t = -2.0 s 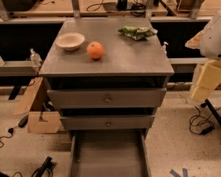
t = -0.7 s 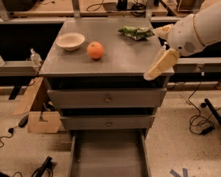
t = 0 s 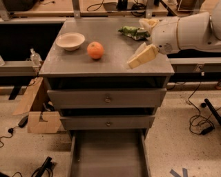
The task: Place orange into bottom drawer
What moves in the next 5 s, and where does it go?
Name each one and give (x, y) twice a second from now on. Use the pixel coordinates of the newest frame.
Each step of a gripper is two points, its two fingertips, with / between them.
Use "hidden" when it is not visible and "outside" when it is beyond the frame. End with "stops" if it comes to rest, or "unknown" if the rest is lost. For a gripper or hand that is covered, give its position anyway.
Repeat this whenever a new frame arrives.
orange: (95, 50) (95, 50) (95, 50) (96, 50) (96, 51) (92, 50) (85, 52) (85, 52) (84, 50) (85, 51) (90, 59)
robot gripper: (128, 66)/(140, 21) (121, 63)/(135, 20) (103, 54)/(119, 16) (89, 52)/(105, 17) (78, 56)/(95, 28) (77, 58)/(92, 36) (78, 56)/(87, 45) (77, 57)/(86, 45) (76, 56)/(85, 42) (78, 58)/(86, 42) (83, 67)/(90, 49)

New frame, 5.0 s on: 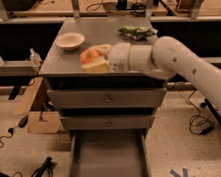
orange: (90, 59) (104, 91) (106, 114) (104, 115) (99, 123) (96, 133) (96, 144) (96, 145) (96, 148) (96, 152) (95, 157)
robot gripper: (83, 67)/(90, 49) (97, 99)/(104, 81) (98, 122)/(105, 104) (97, 123)/(103, 106) (93, 132)/(99, 114) (91, 142)/(95, 125) (92, 151)/(95, 136) (92, 152)/(94, 137) (92, 155)/(94, 140) (92, 159)/(94, 145) (91, 163)/(94, 150)

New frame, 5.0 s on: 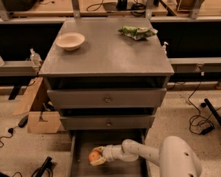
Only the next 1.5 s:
orange: (95, 157) (94, 160) (94, 161) (93, 161)
robot gripper: (91, 163)/(94, 150) (90, 166)/(93, 153) (90, 167)/(93, 154) (89, 167)/(93, 155)

